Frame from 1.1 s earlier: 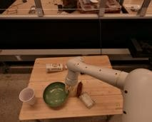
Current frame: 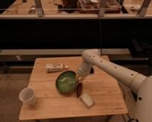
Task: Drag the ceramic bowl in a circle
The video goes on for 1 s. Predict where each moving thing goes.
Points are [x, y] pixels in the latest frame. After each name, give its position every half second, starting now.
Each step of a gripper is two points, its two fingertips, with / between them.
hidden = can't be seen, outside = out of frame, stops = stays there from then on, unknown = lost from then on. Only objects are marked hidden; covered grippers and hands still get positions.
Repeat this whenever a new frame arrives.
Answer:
green ceramic bowl: [67, 82] [67, 91] [61, 96]
robot gripper: [76, 81]/[78, 82] [78, 90]/[80, 90] [72, 94]/[74, 94]

